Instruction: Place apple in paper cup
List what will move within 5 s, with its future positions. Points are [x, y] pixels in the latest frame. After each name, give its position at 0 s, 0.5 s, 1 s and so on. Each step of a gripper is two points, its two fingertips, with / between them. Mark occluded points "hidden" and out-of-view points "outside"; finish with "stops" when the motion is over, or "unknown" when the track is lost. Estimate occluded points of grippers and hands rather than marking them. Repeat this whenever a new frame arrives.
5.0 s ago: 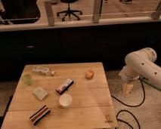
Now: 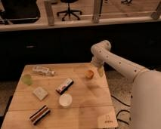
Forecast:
red apple: [90, 74] [90, 74] [90, 73] [90, 73] [90, 72] [90, 72] [90, 71] [90, 71] [90, 70] stops
robot's right gripper: [98, 74]/[88, 63] [97, 74]/[87, 64] [96, 75]/[86, 65] [95, 75]/[84, 66] [93, 75]/[84, 66] [92, 75]/[84, 67] [90, 73]/[85, 68] [89, 68]/[88, 67] [89, 67]/[88, 66] [89, 67]/[88, 66] [88, 68]/[87, 67]

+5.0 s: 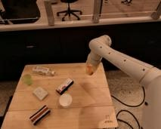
red apple: [90, 70] [88, 72] [86, 74] [84, 77] [82, 79] [80, 82] [78, 84] [75, 87] [73, 89] [71, 92] [69, 96]
white paper cup: [65, 101] [65, 101] [65, 101] [65, 101] [65, 101] [65, 101] [65, 101] [65, 101] [65, 101] [64, 103] [61, 107]
robot's right gripper: [88, 68]/[87, 67] [87, 70]/[86, 69] [86, 72]/[85, 71] [84, 75]/[83, 74] [81, 78]/[80, 78] [79, 80]/[78, 80] [76, 83]/[75, 82] [74, 85]/[72, 85] [71, 87]/[69, 87] [69, 90]/[66, 90] [67, 93]/[64, 93]

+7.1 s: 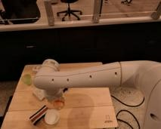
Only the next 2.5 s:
red apple: [59, 104] [54, 108] [49, 113] [48, 115] [49, 116] [53, 117]
robot's right gripper: [55, 102]/[54, 102] [51, 106]/[50, 106] [47, 111]/[43, 113] [53, 110]/[36, 117] [57, 108]/[33, 119] [57, 107]/[33, 118]

